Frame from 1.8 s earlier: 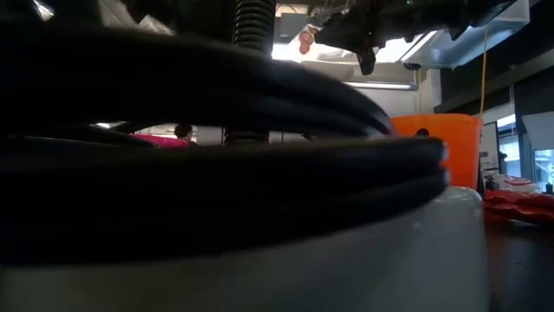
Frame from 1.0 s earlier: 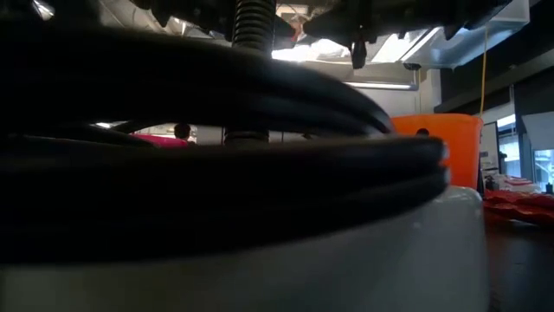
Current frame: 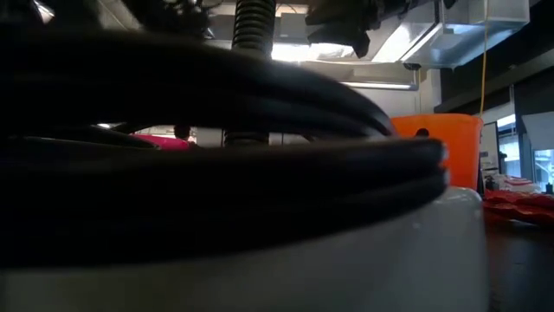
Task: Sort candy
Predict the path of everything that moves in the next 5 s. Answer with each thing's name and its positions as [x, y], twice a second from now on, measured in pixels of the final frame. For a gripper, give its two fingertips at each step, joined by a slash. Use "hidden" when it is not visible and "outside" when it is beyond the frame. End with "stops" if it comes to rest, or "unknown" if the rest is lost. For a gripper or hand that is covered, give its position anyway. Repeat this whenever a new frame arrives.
left gripper: [206, 17]/[201, 42] [186, 48]/[173, 56] [192, 65]/[177, 69] [193, 73]/[179, 76] [195, 81]/[181, 84] [194, 82]/[181, 85] [192, 82]/[180, 85] [191, 82]/[179, 85] [188, 82]/[176, 85] [187, 118]/[174, 120] [185, 170]/[171, 171]
right gripper: [306, 20]/[307, 39] [306, 34]/[309, 49] [325, 50]/[327, 60] [375, 33]/[376, 42] [424, 16]/[424, 24] [432, 15]/[432, 25] [430, 18]/[430, 31] stops

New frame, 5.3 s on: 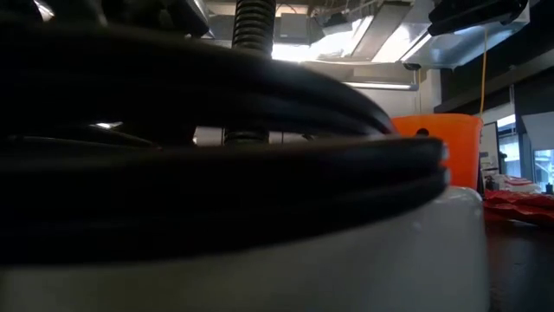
left gripper: [178, 178]/[164, 178] [182, 178]/[159, 178] [183, 175]/[156, 175] [183, 146]/[156, 146] [181, 108]/[154, 108] [176, 108]/[149, 108] [170, 108]/[144, 108] [178, 131]/[152, 131] [189, 158]/[163, 158] [201, 186]/[175, 186] [196, 189]/[182, 189]

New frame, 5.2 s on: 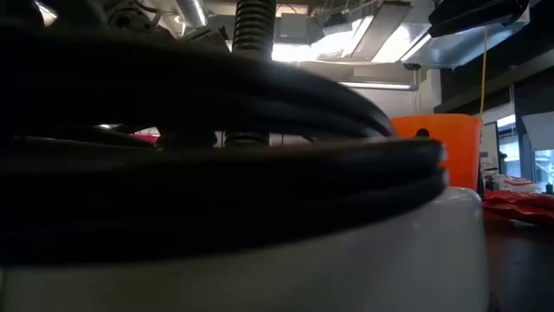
left gripper: [194, 191]/[185, 191] [222, 139]/[216, 141] [238, 61]/[234, 67] [260, 45]/[258, 51] stops
right gripper: [429, 19]/[429, 34] [428, 18]/[428, 34] [415, 3]/[421, 16] [367, 36]/[377, 47] [319, 10]/[324, 30] [323, 30]/[327, 51] [321, 45]/[327, 62] stops

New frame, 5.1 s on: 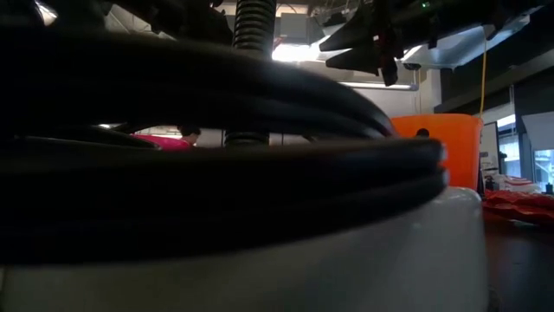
small red candy packet: [265, 45] [268, 47] [272, 49] [275, 51] [277, 54] [283, 47] [310, 39] [395, 81] hidden hidden hidden
left gripper: [258, 43]/[256, 49] [260, 44]/[258, 50] [262, 45]/[260, 51] [264, 46]/[262, 52] [264, 45]/[261, 55] [261, 39]/[256, 60] [256, 33]/[249, 61] stops
right gripper: [319, 48]/[325, 63] [306, 45]/[313, 64] [293, 42]/[300, 64] [280, 40]/[287, 64] [277, 47]/[285, 58] [283, 41]/[287, 47] [308, 30]/[312, 36] [390, 71]/[395, 76] [411, 91]/[420, 99] [429, 85]/[437, 92] [449, 74]/[457, 80]

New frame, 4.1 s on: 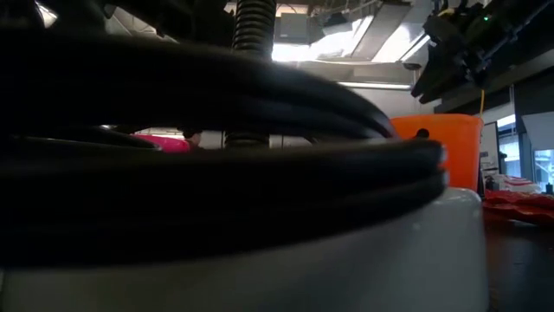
red candy packet: [520, 198] [520, 198] [520, 198] [520, 198] [520, 198] [520, 198] [520, 198] [521, 201] [523, 203] [511, 179] [478, 118]
right gripper: [412, 94]/[422, 102] [433, 83]/[441, 90] [454, 72]/[461, 77] [475, 127]/[484, 131] [487, 159]/[496, 163] [485, 158]/[492, 163] [492, 160]/[499, 164] [522, 180]/[534, 184] [531, 198]/[546, 201] [521, 170]/[531, 174] [483, 107]/[492, 112]

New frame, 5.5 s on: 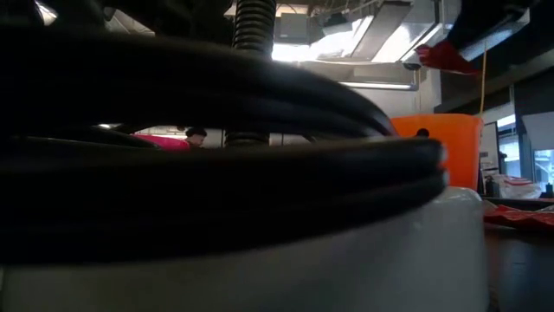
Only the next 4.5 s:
red candy packet: [524, 218] [524, 218] [524, 218] [524, 218] [523, 218] [523, 219] [519, 192] [487, 85] [452, 3] [453, 12]
left gripper: [253, 36]/[246, 62] [252, 37]/[245, 63] [251, 38]/[244, 64] [247, 54]/[236, 76] [244, 61]/[230, 81] stops
right gripper: [445, 43]/[453, 49] [434, 76]/[441, 80] [431, 101]/[436, 102] [455, 67]/[461, 71] [496, 170]/[504, 176] [511, 217]/[524, 227] [519, 194]/[527, 201] [483, 101]/[492, 107] outside [447, 0]/[461, 2]

